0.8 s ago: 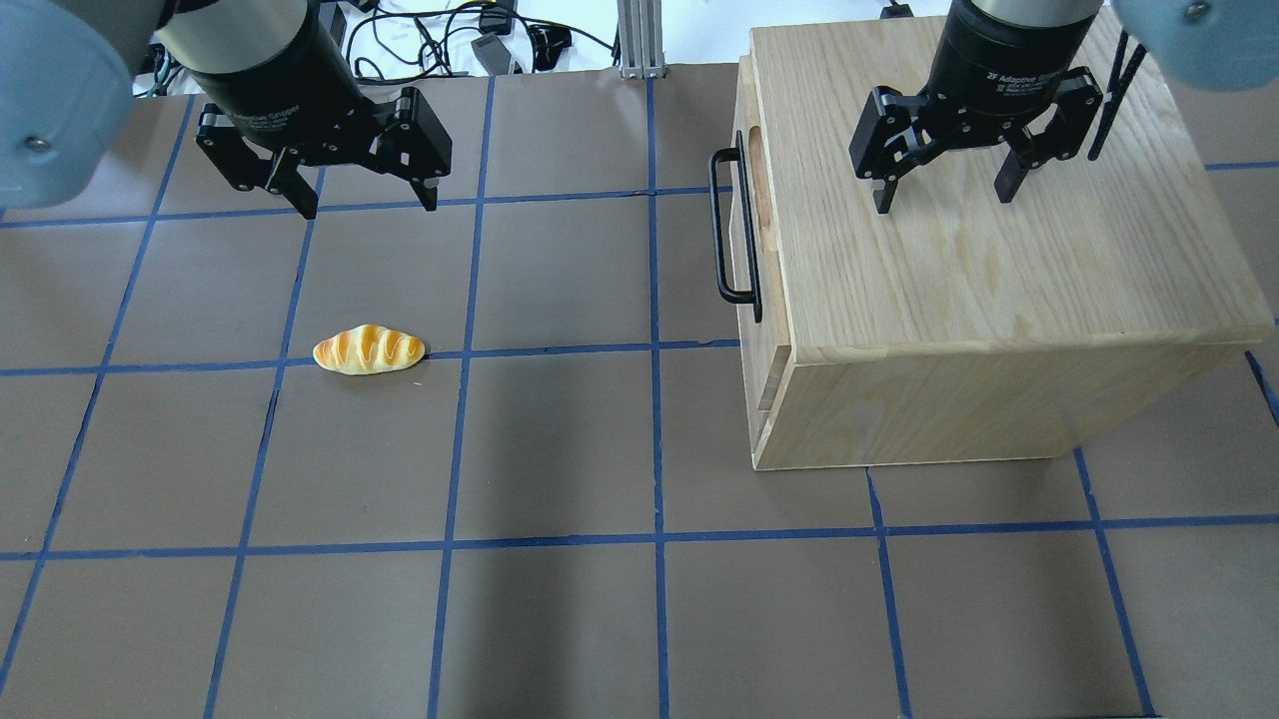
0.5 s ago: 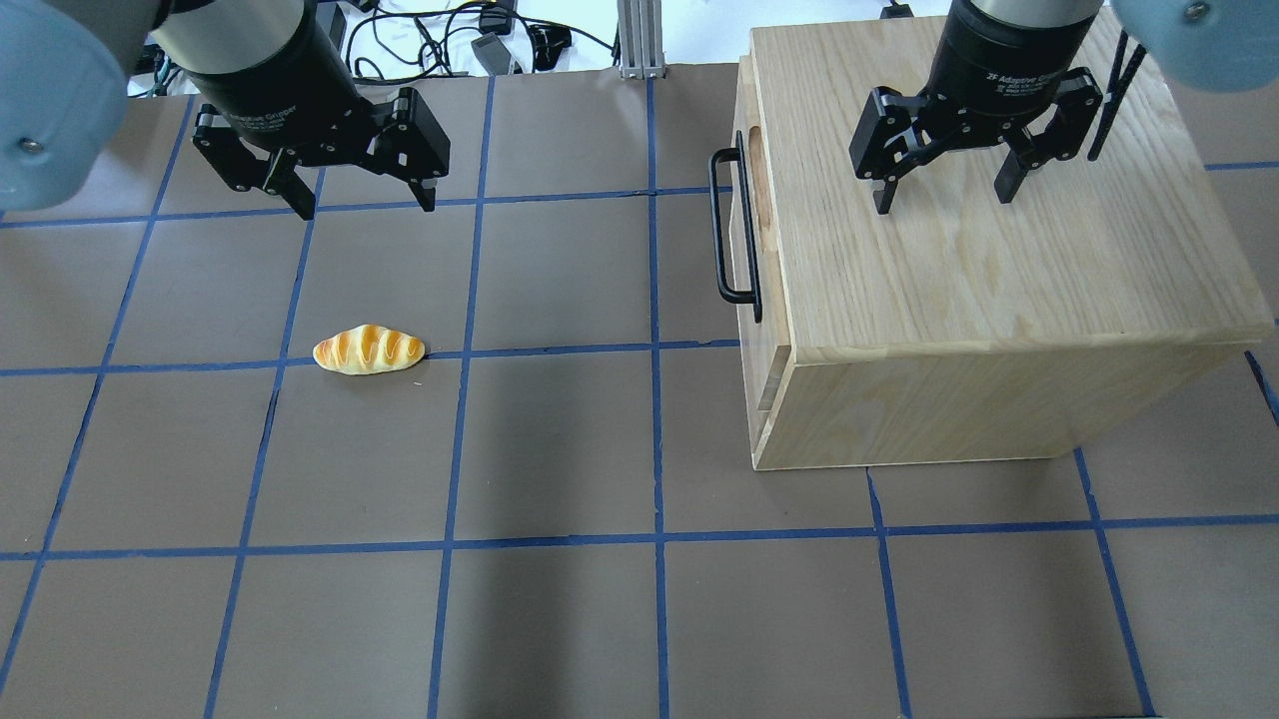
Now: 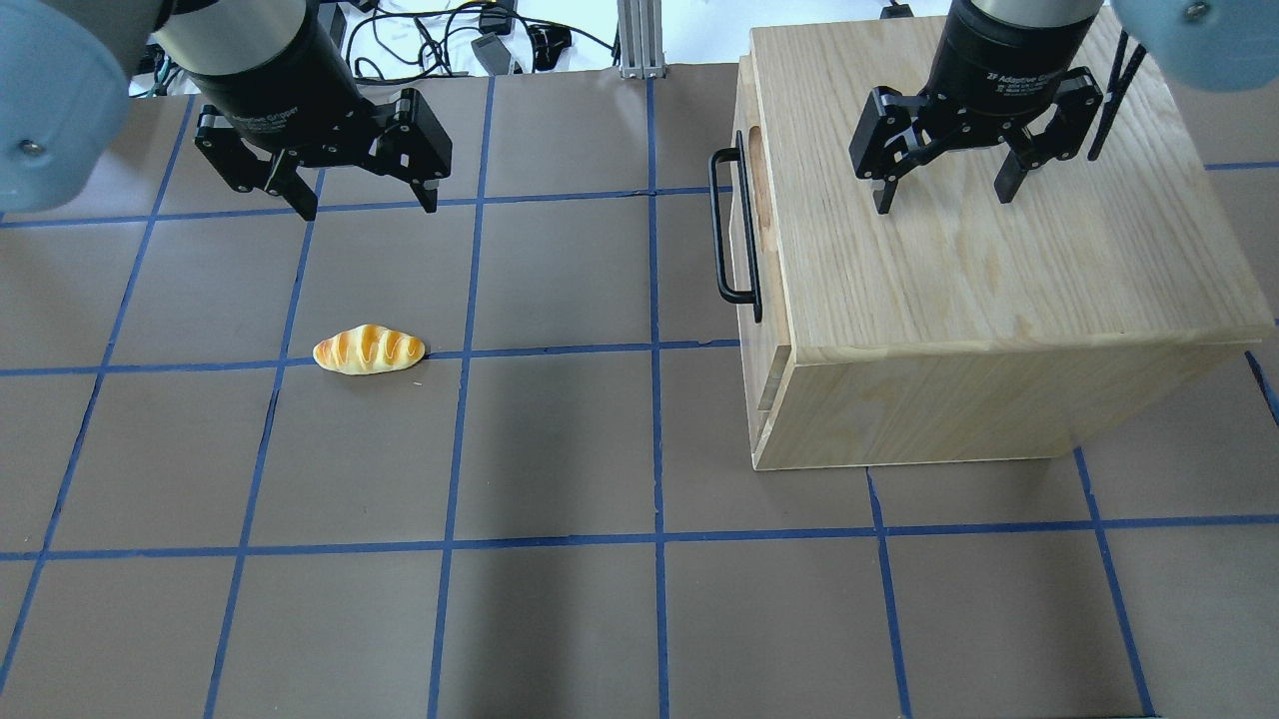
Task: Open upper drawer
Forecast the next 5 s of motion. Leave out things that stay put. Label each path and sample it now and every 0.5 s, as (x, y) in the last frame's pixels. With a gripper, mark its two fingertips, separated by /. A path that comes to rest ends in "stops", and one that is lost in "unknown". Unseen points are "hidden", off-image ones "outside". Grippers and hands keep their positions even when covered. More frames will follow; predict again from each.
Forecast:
wooden upper drawer with black handle: (895, 232) (895, 232) (895, 232) (895, 232) (895, 232) (895, 232) (895, 232) (895, 232) (879, 233) (825, 235) (726, 237)
robot's left gripper: (318, 211)/(428, 203) (319, 212)/(430, 204) (320, 213)/(430, 206) (323, 211)/(433, 203) (397, 184)/(495, 170) (551, 199)/(639, 180) (645, 226)/(727, 196) (659, 250)/(739, 223) (648, 264)/(727, 242) (572, 269)/(648, 249) (479, 261)/(555, 238)

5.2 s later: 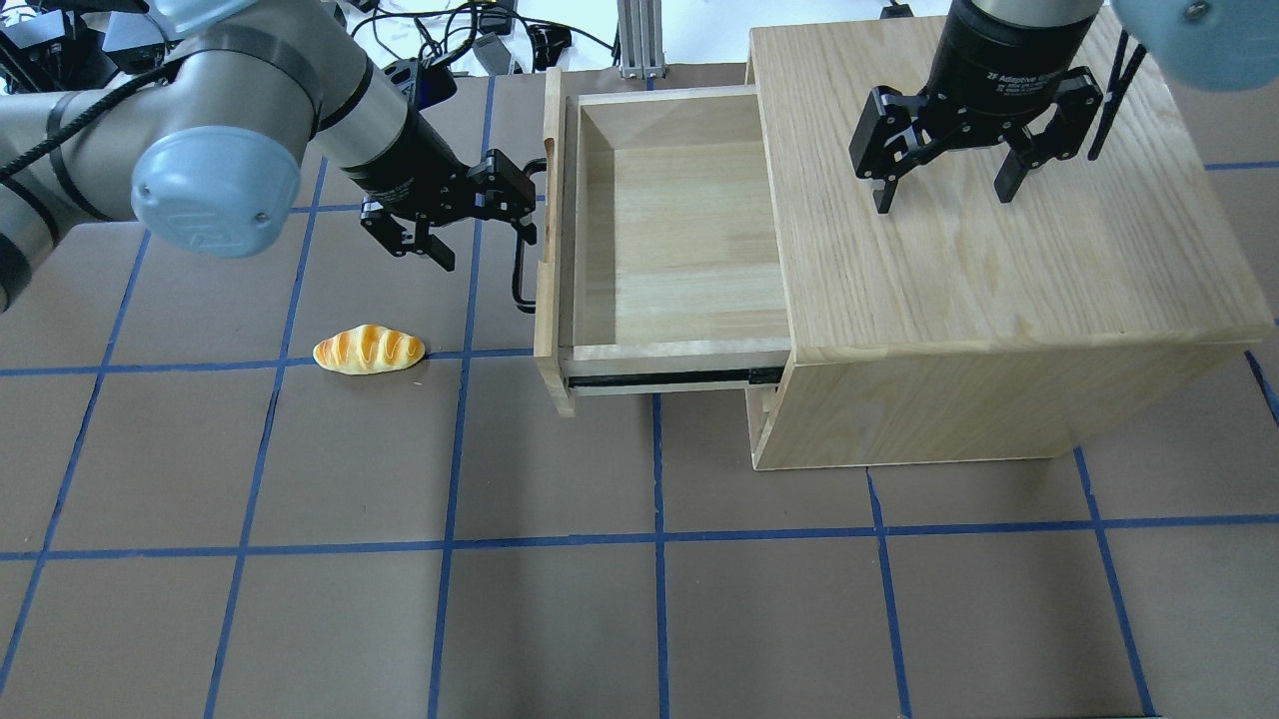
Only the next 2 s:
wooden upper drawer with black handle: (685, 238) (643, 239) (633, 240) stops
robot's left gripper: (456, 262)/(531, 237) (409, 265)/(483, 238) (320, 240)/(412, 217) (265, 236)/(374, 223) (279, 227)/(386, 215)

